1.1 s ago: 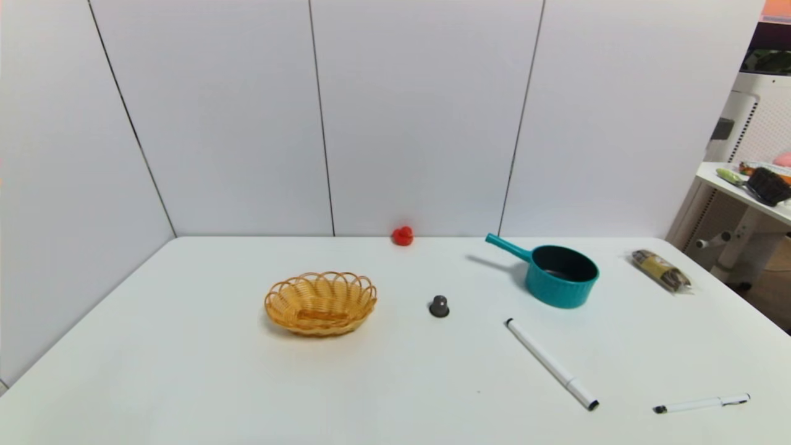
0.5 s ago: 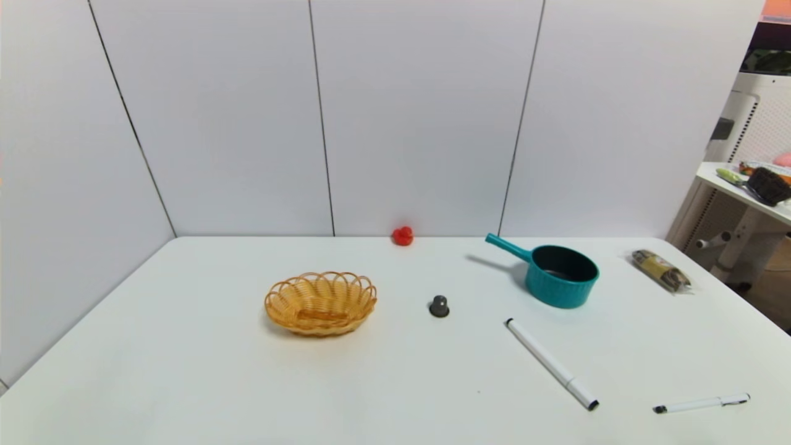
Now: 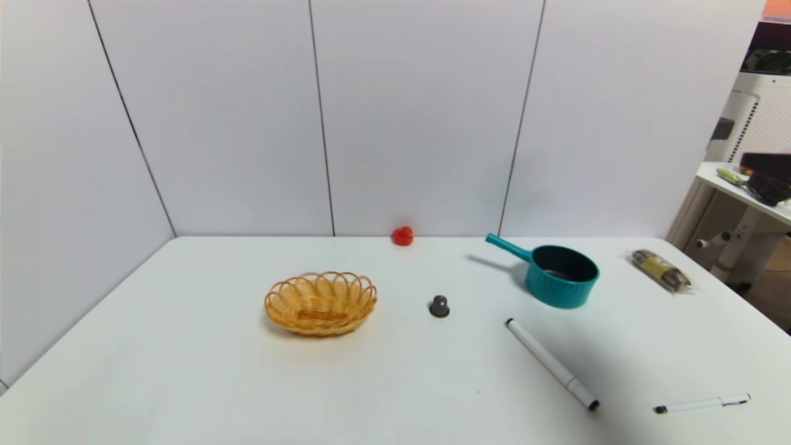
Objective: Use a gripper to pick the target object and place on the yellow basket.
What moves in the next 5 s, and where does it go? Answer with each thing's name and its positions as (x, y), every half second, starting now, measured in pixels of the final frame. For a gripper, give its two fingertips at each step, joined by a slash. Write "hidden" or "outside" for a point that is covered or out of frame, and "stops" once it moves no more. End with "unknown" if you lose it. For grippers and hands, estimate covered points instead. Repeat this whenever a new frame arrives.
teal saucepan: (556, 273) (556, 273) (556, 273) (556, 273) (556, 273) (556, 274) (560, 279) (566, 273) (533, 225) (428, 212) (344, 234)
robot's right gripper: (748, 157)/outside (637, 176)/(707, 177) (584, 243)/(641, 243) (575, 271)/(628, 271) (572, 282)/(625, 283) (571, 281)/(623, 281) (589, 281)/(605, 281) (600, 268)/(603, 268) (573, 213)/(576, 213) (452, 194)/(454, 194) (371, 217)/(374, 216)

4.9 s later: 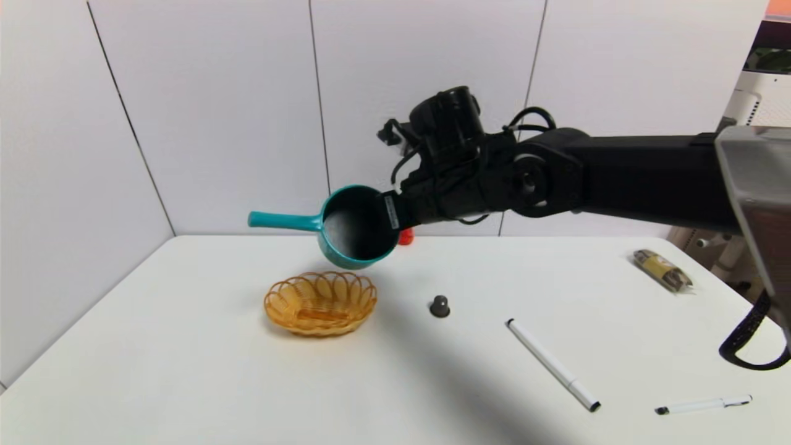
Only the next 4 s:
teal saucepan: (347, 226) (334, 254) (320, 282) stops
robot's right gripper: (383, 207)/(386, 207) (359, 242)/(361, 241) (340, 255)/(359, 246) (339, 238)/(378, 222) (441, 233)/(495, 218) (712, 379)/(785, 360) (764, 443)/outside outside outside

